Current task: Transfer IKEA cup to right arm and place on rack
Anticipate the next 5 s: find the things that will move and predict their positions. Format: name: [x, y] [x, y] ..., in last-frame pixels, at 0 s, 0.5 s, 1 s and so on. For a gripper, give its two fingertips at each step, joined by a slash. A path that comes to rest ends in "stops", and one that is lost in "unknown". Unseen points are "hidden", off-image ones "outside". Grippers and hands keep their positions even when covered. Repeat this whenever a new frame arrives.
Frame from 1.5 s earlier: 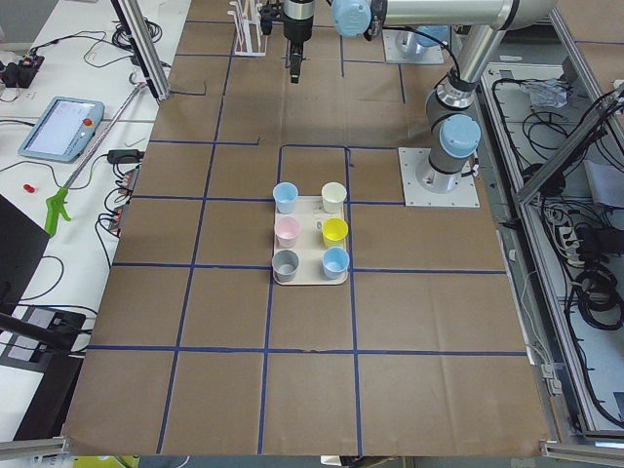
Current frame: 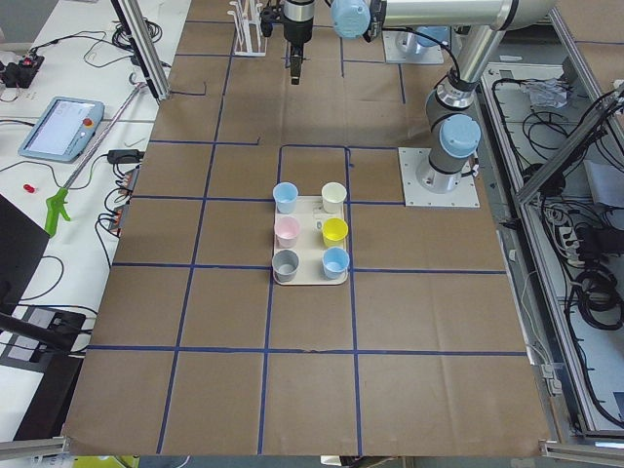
light blue cup: [286, 197] [286, 197] [286, 197] [286, 197] [286, 197] [286, 197] [286, 197] [285, 197] [282, 194] [279, 191] [269, 169]
robot's left gripper: [295, 85]/[297, 65] [296, 87]/[298, 67] [295, 116]/[297, 95] [296, 146]/[298, 123] [289, 170]/[292, 148] [288, 186]/[291, 164] [289, 193]/[292, 172] [289, 195]/[292, 174] [289, 193]/[290, 180] [282, 184]/[282, 183] [275, 165]/[275, 165]

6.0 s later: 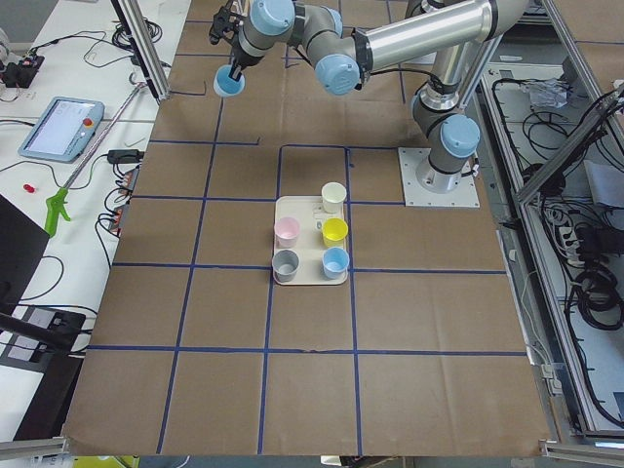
light blue cup: [229, 81] [235, 45] [257, 41] [269, 37] [274, 31] [279, 27] stops
robot's left gripper: [237, 79]/[237, 79] [244, 35]/[244, 35] [264, 36]/[265, 36] [285, 32]/[286, 32] [289, 26]/[290, 26] [291, 24]/[292, 23] stops
robot's right gripper: [283, 1]/[286, 6] [291, 3]/[298, 19] [296, 0]/[308, 22] outside/[307, 22] [291, 9]/[304, 31] [280, 11]/[294, 33] [274, 13]/[288, 35] [272, 11]/[287, 33] [272, 16]/[287, 37] stops

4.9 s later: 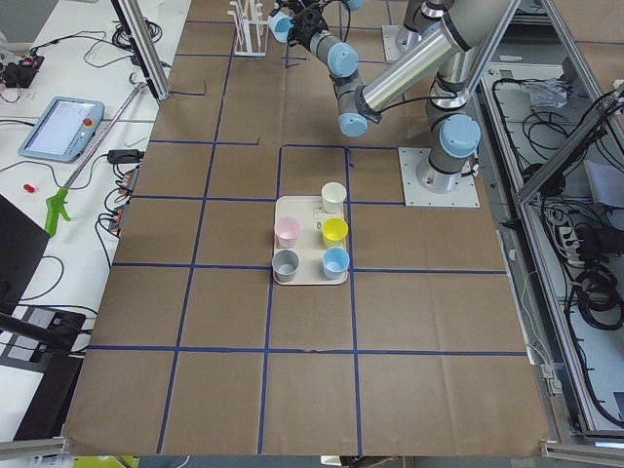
light blue cup: [280, 26] [280, 28] [280, 29] [279, 27] [273, 21] [260, 8] hidden hidden hidden hidden [224, 4]
robot's left gripper: [293, 22]/[293, 22] [292, 22]/[293, 22] [283, 27]/[290, 21] [274, 38]/[293, 20] [264, 50]/[282, 31] [242, 74]/[254, 50] [235, 81]/[239, 57] [269, 79]/[268, 57] [294, 84]/[292, 64] [300, 99]/[300, 78] [326, 151]/[325, 127]
robot's right gripper: [272, 17]/[287, 38] [273, 21]/[284, 37] [273, 21]/[284, 36] [272, 20]/[283, 35] [265, 13]/[275, 29] outside/[262, 10] outside outside outside outside [222, 1]/outside

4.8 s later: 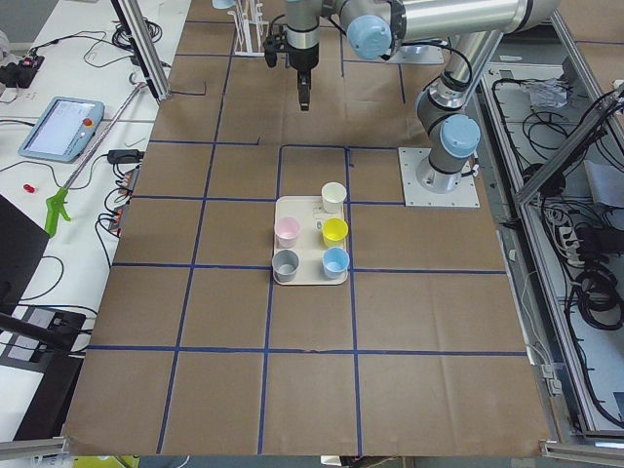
light blue cup: [222, 1] [226, 9] [230, 16] [233, 21] stops
cream cup: [333, 197] [333, 197] [333, 197] [333, 197] [330, 198] [328, 199] [304, 185] [270, 158] [245, 104] [221, 52] [244, 47]
robot's left gripper: [314, 127]/[314, 104] [331, 172]/[330, 148] [332, 186]/[330, 163] [335, 192]/[333, 170] [339, 201]/[338, 185] [333, 194]/[333, 191] [307, 178]/[308, 178] [264, 145]/[265, 144] [234, 89]/[234, 89] [231, 46]/[231, 45] [253, 44]/[253, 43]
robot's right gripper: outside [224, 4]/outside [227, 8]/[229, 1] [227, 8]/outside outside outside outside outside outside outside/[281, 2] outside/[281, 5]

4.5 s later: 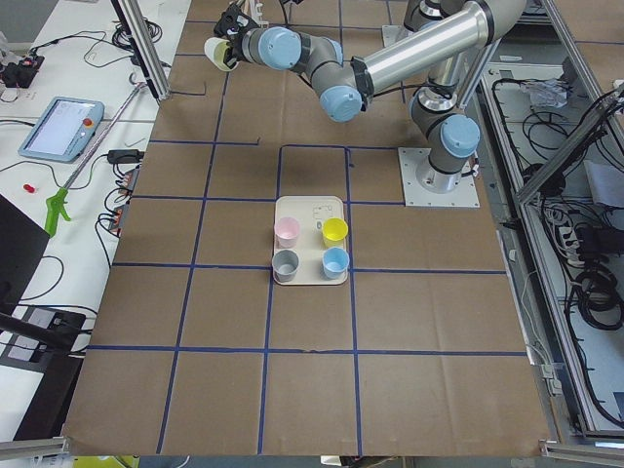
cream cup: [220, 53] [243, 47] [260, 39] [269, 34] stops
robot's left gripper: [230, 46]/[231, 46] [252, 44]/[252, 43] [271, 38]/[272, 37] [280, 33]/[280, 33] [282, 29]/[283, 29] [282, 29]/[283, 29] [282, 29]/[283, 28] [282, 29]/[283, 28] [282, 29]/[283, 28] [282, 29]/[283, 28] [274, 32]/[285, 24]
robot's right gripper: outside/[281, 2] outside/[281, 5] outside/[282, 8] outside/[286, 21] [275, 8]/[290, 31] [268, 13]/[285, 35] [262, 15]/[278, 36] [261, 19]/[277, 40] [262, 21]/[277, 41] stops

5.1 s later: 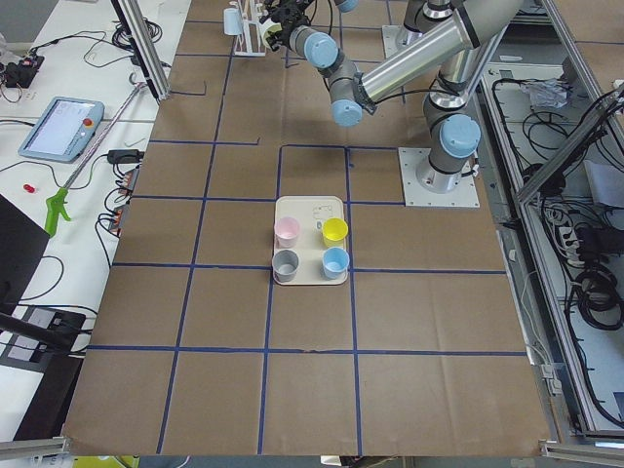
cream cup: [272, 31] [263, 24] [255, 17] [247, 8] [242, 2] hidden hidden hidden hidden hidden [235, 2]
robot's left gripper: [273, 32]/[284, 24] [260, 45]/[281, 27] [248, 56]/[268, 34] [238, 73]/[249, 47] [244, 80]/[246, 55] [276, 86]/[274, 64] [292, 83]/[290, 62] [302, 86]/[300, 65] [301, 85]/[300, 65] [298, 85]/[297, 65] [291, 84]/[290, 65]
robot's right gripper: [262, 24]/[274, 40] [259, 21]/[271, 37] [250, 14]/[261, 30] outside/[246, 8] outside outside outside outside outside outside outside

